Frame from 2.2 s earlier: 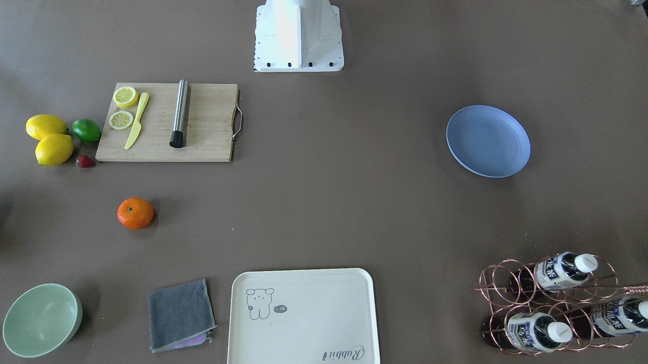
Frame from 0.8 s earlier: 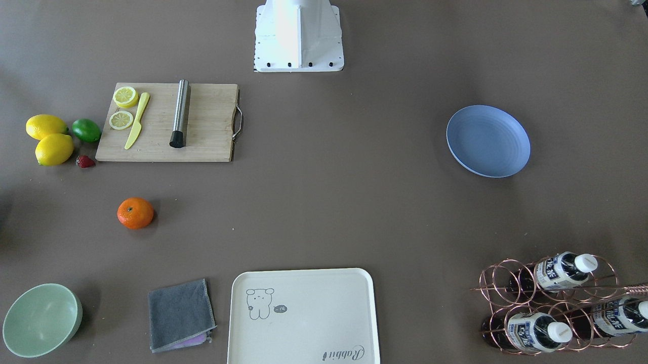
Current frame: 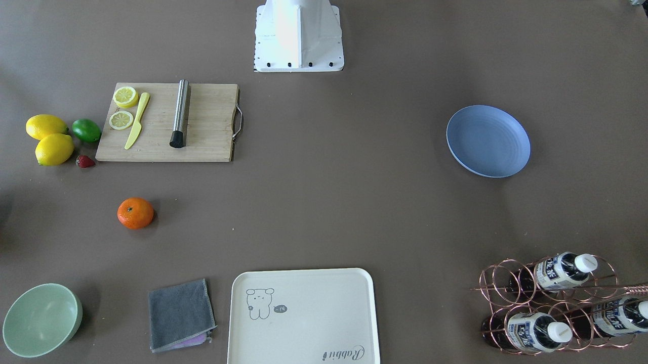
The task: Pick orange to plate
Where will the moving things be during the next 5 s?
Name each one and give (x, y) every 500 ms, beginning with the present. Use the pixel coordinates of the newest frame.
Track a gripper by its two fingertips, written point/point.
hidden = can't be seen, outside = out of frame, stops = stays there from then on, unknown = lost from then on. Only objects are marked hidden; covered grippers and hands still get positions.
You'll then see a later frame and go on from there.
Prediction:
blue plate: (488, 142) (488, 142) (488, 142) (488, 142) (485, 143) (477, 145) (414, 170) (348, 196) (330, 196) (313, 196) (296, 195)
robot's left gripper: outside outside/(619, 164) (571, 161)/(544, 151) (535, 158)/(511, 150) (526, 156)/(514, 151) (515, 159)/(514, 159) (468, 195)/(466, 194) (377, 197)/(375, 196) (347, 191)/(342, 190) (403, 203)/(377, 198) (559, 203)/(523, 194)
robot's right gripper: outside outside outside outside outside outside outside outside outside outside (36, 200)/outside

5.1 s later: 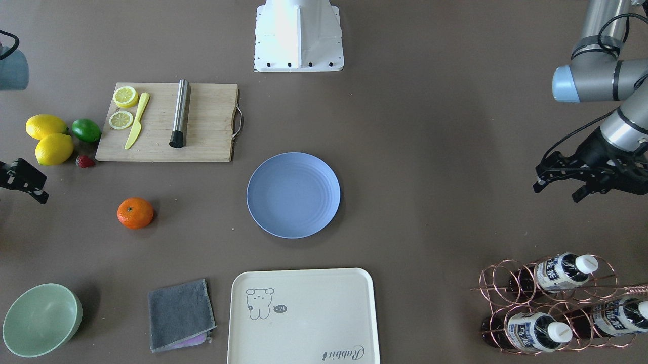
orange: (135, 213) (135, 213) (135, 213) (137, 213) (140, 212) (158, 210) (225, 202) (269, 196) (295, 192) stops
robot's left gripper: (575, 200)/(539, 191) outside outside outside outside outside outside outside stops
robot's right gripper: (46, 201)/(1, 206) (119, 204)/(75, 208) (147, 203)/(105, 207) (149, 213)/(109, 217) (155, 211)/(116, 215) (167, 210)/(136, 212) (246, 201)/(214, 199) (297, 199)/(267, 194) (314, 194)/(285, 189) (313, 192)/(285, 188) (307, 204)/(270, 199)

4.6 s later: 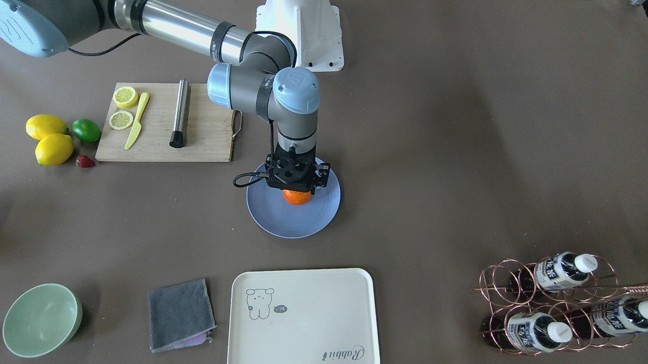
robot's right gripper: (312, 193)/(284, 189) (293, 212)/(253, 207) (151, 227)/(105, 230) outside outside outside outside stops

